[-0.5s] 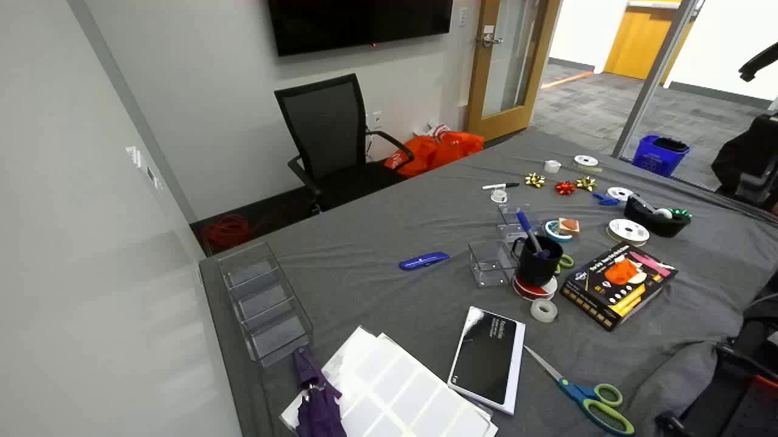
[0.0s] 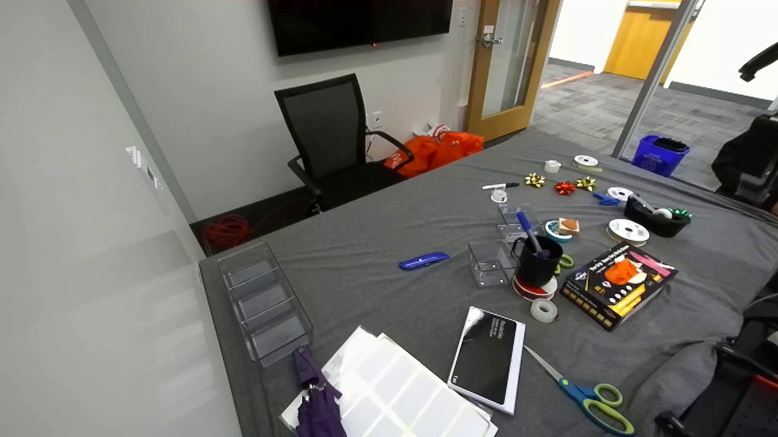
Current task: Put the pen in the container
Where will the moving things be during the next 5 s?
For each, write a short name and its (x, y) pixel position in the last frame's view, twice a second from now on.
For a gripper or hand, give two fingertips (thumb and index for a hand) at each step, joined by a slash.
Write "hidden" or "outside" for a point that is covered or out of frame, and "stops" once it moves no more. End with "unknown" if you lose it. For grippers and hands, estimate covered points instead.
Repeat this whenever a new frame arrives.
human hand: outside outside outside outside (737, 178)/(743, 191) outside outside (773, 134)/(777, 147) (769, 142)/(776, 152) (767, 149)/(775, 158) (766, 155)/(775, 164)
gripper: outside/(749, 195) outside/(749, 195) outside/(728, 192) (714, 170)/(654, 191) (650, 170)/(595, 186) (593, 175)/(545, 184) (570, 176)/(525, 183) (569, 181)/(524, 189) (557, 205)/(515, 213) (550, 214)/(509, 220) (549, 215)/(510, 222)

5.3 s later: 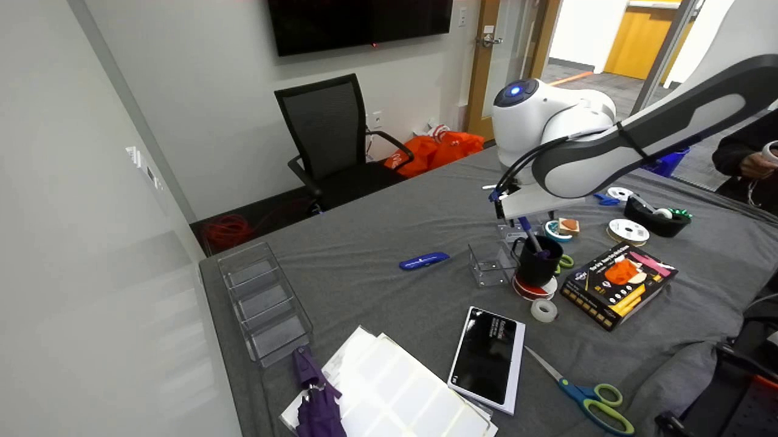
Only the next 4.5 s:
grey pen with blue cap: (535, 242) (537, 241) (536, 238) (532, 222) (520, 199) (506, 179) (493, 203) (492, 231) (496, 245) (500, 252)
human hand: (766, 158)/(774, 168) (768, 155)/(775, 165) (772, 139)/(776, 148) (773, 119)/(777, 128) (766, 104)/(771, 114) (749, 110)/(755, 121) (739, 142)/(744, 154) (740, 153)/(746, 165) (749, 146)/(756, 157) (757, 137)/(765, 147)
gripper: (549, 216)/(513, 223) (540, 221)/(524, 224) (536, 222)/(528, 223) (531, 201)/(523, 203) (524, 178)/(515, 179) (512, 158)/(504, 157) (500, 180)/(492, 180) (497, 213)/(489, 212) (505, 224)/(487, 222) (512, 217)/(477, 214)

